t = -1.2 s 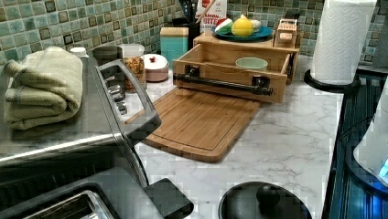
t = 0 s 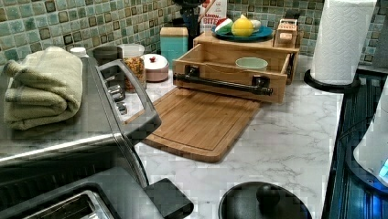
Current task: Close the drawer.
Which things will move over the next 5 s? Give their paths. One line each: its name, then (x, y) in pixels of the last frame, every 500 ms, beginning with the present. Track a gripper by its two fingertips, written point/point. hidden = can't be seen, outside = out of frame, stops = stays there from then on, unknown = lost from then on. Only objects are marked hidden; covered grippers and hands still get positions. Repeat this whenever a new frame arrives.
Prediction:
wooden drawer with black handle: (230, 74) (230, 74) (230, 74) (230, 74) (230, 74) (230, 74) (232, 72) (235, 69) (241, 65) (244, 62) (245, 61)
black robot gripper: (188, 20)/(190, 18) (175, 48)/(177, 46) (175, 73)/(177, 71) (187, 97)/(189, 95) (195, 100)/(197, 98) (203, 103)/(205, 102) (210, 94)/(212, 92) (215, 88)/(216, 87) (223, 79)/(225, 77) (227, 73)/(229, 71) (228, 71)/(230, 70)

